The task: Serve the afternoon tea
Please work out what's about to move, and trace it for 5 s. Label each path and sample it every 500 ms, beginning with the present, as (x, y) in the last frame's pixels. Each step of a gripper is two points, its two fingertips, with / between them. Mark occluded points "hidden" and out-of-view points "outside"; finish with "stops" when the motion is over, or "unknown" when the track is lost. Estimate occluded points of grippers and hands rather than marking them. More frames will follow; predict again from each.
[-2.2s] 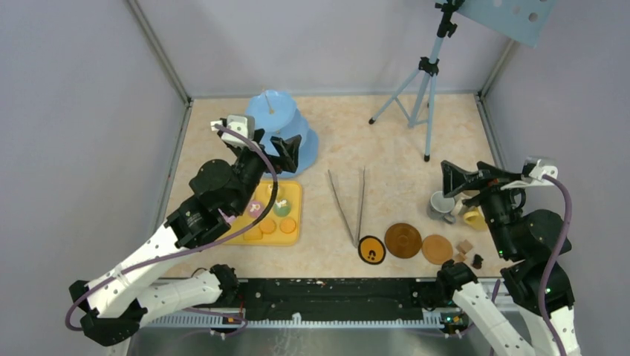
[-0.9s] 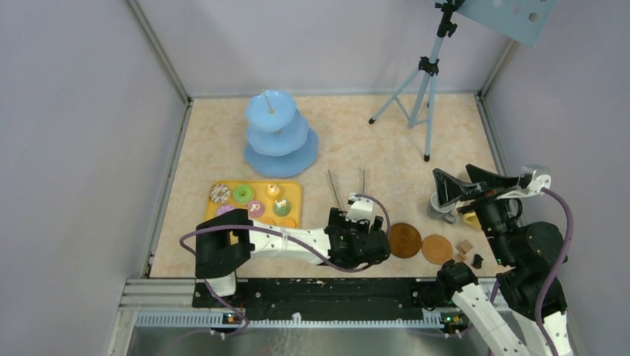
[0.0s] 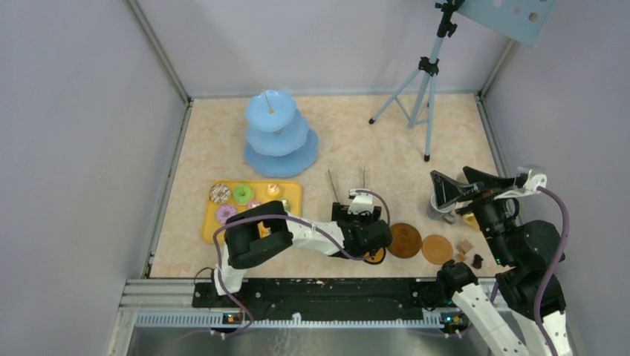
metal tongs: (349, 206) (351, 205) (352, 205) (349, 205) (339, 200) (312, 195) (269, 203) (251, 201) (243, 198) (240, 201) (241, 205)
robot's left gripper: (341, 215)/(367, 217) (341, 211)/(365, 213) (338, 211)/(361, 215) (341, 213)/(359, 216) (332, 207)/(347, 211) (315, 190)/(331, 196) (262, 205)/(281, 207) (242, 200)/(260, 201) (232, 202)/(249, 201) (232, 209)/(249, 206) (232, 212)/(249, 208)
robot's right gripper: (434, 169)/(464, 165) (432, 170)/(462, 166) (432, 169)/(461, 166) (429, 169)/(458, 166) (428, 169)/(457, 166) (425, 169)/(454, 167) (419, 167)/(448, 164) stops

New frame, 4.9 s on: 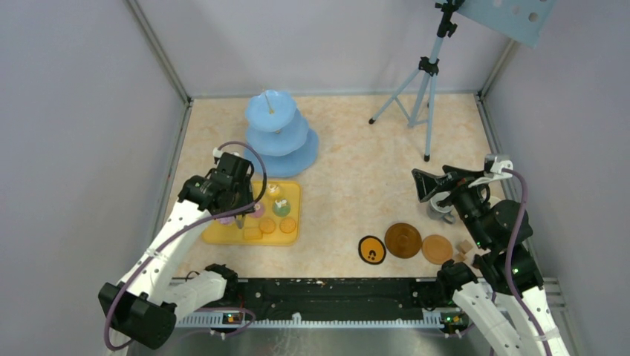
metal tongs: (241, 206) (242, 204) (243, 204) (244, 201) (246, 195) (250, 187) (257, 181) (261, 181) (260, 182) (253, 185) (237, 192)
robot's left gripper: (232, 212)/(249, 208) (232, 210)/(249, 206) (234, 210)/(251, 206) (236, 210)/(249, 207) (236, 207)/(247, 204) (247, 188)/(257, 186) (253, 182)/(263, 180) (256, 181)/(268, 179) (253, 183)/(266, 181) (245, 188)/(259, 186) (224, 200)/(240, 196)
robot's right gripper: (415, 168)/(443, 165) (415, 168)/(443, 165) (414, 169)/(442, 166) (413, 169)/(441, 166) (413, 169)/(441, 166) (409, 169)/(436, 165) (409, 169)/(435, 165) (408, 169)/(434, 166) (406, 171)/(432, 168) (405, 171)/(431, 168) (393, 172)/(418, 166)

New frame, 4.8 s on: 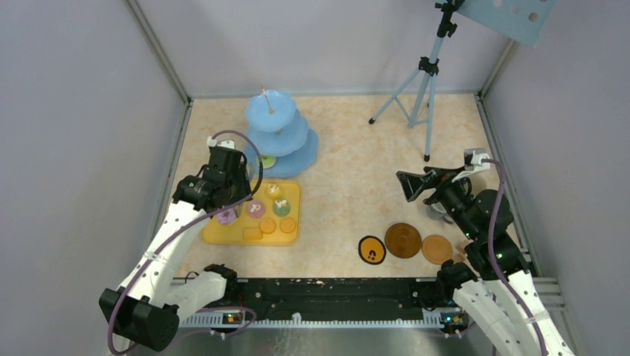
metal tongs: (244, 189) (223, 198) (222, 196) (222, 196) (224, 200) (224, 202) (230, 196) (264, 199) (290, 195) stops
chocolate sprinkled donut: hidden hidden hidden hidden hidden hidden (232, 178) (269, 177) (297, 175) stops
robot's left gripper: (232, 197)/(247, 193) (215, 205)/(230, 199) (214, 205)/(229, 199) (214, 205)/(230, 198) (217, 212)/(233, 205) (219, 209)/(231, 204) (222, 202)/(233, 198) (260, 206)/(271, 204) (288, 196)/(299, 195) (269, 202)/(280, 200) (289, 198)/(299, 198)
robot's right gripper: (399, 171)/(424, 167) (381, 181)/(404, 172) (380, 182)/(402, 170) (379, 182)/(402, 170) (379, 182)/(402, 170) (378, 182)/(401, 171) (377, 183)/(401, 173) (383, 181)/(410, 172) (390, 179)/(418, 172) stops

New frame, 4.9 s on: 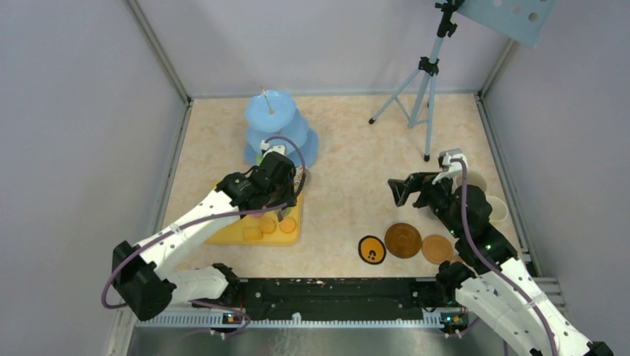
metal tongs: (289, 197) (300, 179) (311, 161) (312, 157) (310, 159) (307, 159) (304, 167) (289, 182) (234, 194) (219, 205) (219, 213)
robot's left gripper: (285, 200)/(295, 199) (305, 174)/(316, 174) (306, 161)/(316, 161) (305, 155)/(315, 155) (299, 158)/(309, 157) (295, 160)/(310, 159) (298, 168)/(314, 167) (287, 188)/(301, 187) (238, 200)/(256, 198) (209, 212)/(227, 203) (217, 227)/(235, 217)

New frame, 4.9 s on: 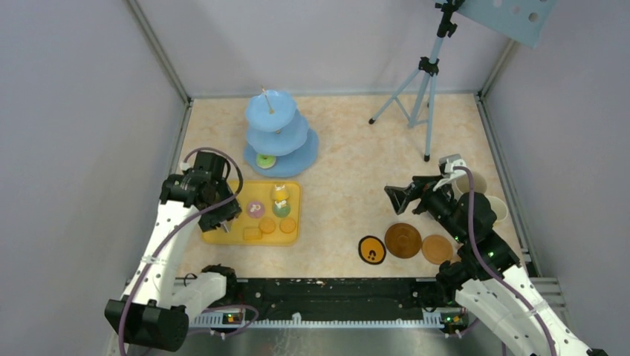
metal tongs: (219, 211) (219, 216) (215, 210) (245, 205) (291, 193) (301, 174) (294, 170) (293, 170) (290, 172) (275, 184) (266, 193)
purple donut: hidden hidden hidden (275, 186) hidden hidden hidden hidden hidden hidden (294, 155)
robot's left gripper: (216, 226)/(235, 216) (218, 231)/(235, 221) (219, 227)/(231, 221) (234, 207)/(246, 205) (294, 200)/(305, 201) (299, 178)/(309, 179) (289, 174)/(300, 174) (284, 175)/(299, 174) (285, 178)/(300, 179) (260, 192)/(277, 195) (249, 193)/(267, 196)

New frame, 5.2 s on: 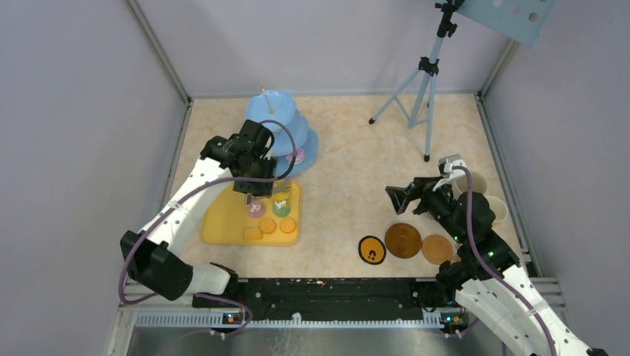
metal tongs: (270, 193) (267, 198) (256, 177) (259, 160) (268, 153) (268, 158) (265, 169) (263, 197) (268, 211) (256, 182) (256, 154)
yellow cupcake: (280, 192) (278, 192) (269, 159) (268, 138) (277, 134) (279, 140) stops
robot's left gripper: (251, 193)/(269, 195) (255, 199)/(267, 200) (249, 186)/(258, 187) (256, 162)/(265, 162) (262, 155)/(272, 154) (259, 160)/(272, 159) (246, 168)/(262, 168) (249, 211)/(266, 211) (259, 221)/(270, 223) (243, 187)/(253, 187) (242, 156)/(252, 156)

